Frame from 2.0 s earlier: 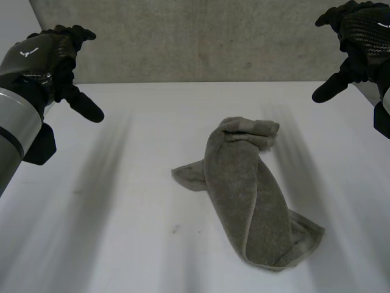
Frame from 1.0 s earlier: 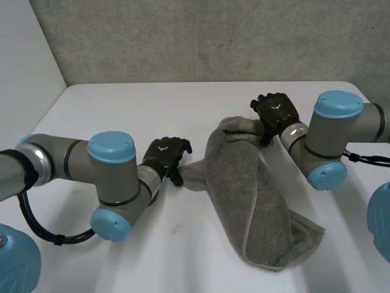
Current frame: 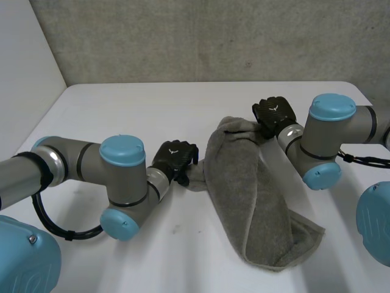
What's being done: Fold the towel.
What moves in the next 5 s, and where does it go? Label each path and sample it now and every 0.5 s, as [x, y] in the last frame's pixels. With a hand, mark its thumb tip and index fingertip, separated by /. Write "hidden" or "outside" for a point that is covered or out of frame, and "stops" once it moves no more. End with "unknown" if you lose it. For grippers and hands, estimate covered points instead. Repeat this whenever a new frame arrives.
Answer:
gray towel: [250, 193] [230, 163] [211, 133] [208, 115] [209, 99] [210, 84] [226, 145] [234, 176] [234, 179] [231, 174] [228, 168]
left robot hand: [186, 184]/[196, 164] [155, 165]/[164, 147] [123, 147]/[132, 130] [108, 116]/[117, 99] [97, 82]/[105, 64] [86, 47]/[94, 28] [102, 111]/[110, 94] [106, 139]/[112, 126] [102, 147]/[108, 134] [100, 146]/[106, 133] [98, 142]/[105, 130]
right robot hand: [264, 136]/[256, 118] [278, 138]/[268, 121] [291, 141]/[279, 124] [297, 110]/[286, 95] [302, 71]/[292, 57] [307, 32]/[297, 20] [291, 177]/[266, 143] [302, 200]/[280, 155] [315, 239]/[294, 201] [328, 229]/[309, 201] [340, 203]/[326, 183]

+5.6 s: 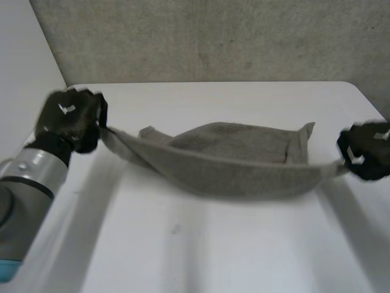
gray towel: [224, 161] [223, 184] [218, 96] [213, 99] [211, 145] [212, 147] [210, 145] [217, 181] [222, 182] [218, 169] [218, 168]
left robot hand: [96, 138]/[103, 126] [94, 132]/[99, 123] outside [101, 150]/[107, 140] [98, 151]/[103, 140] [93, 151]/[98, 141] [92, 151]/[97, 143] [70, 191]/[79, 185] [78, 172]/[87, 163] [99, 148]/[106, 135] [100, 148]/[110, 113]
right robot hand: [355, 172]/[346, 163] [348, 156]/[336, 149] outside [299, 193]/[288, 182] [298, 197]/[288, 184] [296, 205]/[289, 188] [311, 178]/[305, 168] [366, 220]/[355, 211] [352, 184]/[341, 176] [323, 150]/[314, 139] [325, 153]/[312, 123]

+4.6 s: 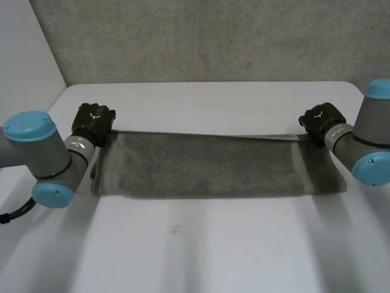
gray towel: [217, 166] [218, 168] [218, 170] [222, 171] [242, 175] [255, 179] [243, 180] [232, 181] [220, 180] [210, 179] [210, 179]
left robot hand: [103, 144]/[110, 130] [99, 149]/[110, 109] [97, 160]/[107, 105] [99, 174]/[104, 120] [98, 172]/[103, 117] [105, 172]/[111, 117] [143, 183]/[153, 128] [172, 192]/[186, 137] [153, 180]/[164, 120] [158, 162]/[167, 100] [202, 162]/[216, 106]
right robot hand: [318, 145]/[309, 133] [327, 155]/[312, 120] [333, 171]/[318, 132] [331, 186]/[320, 165] [304, 154]/[291, 133] [285, 136]/[270, 116] [295, 175]/[282, 155] [295, 197]/[284, 177] [240, 187]/[228, 170] [220, 199]/[207, 167] [268, 172]/[252, 117]

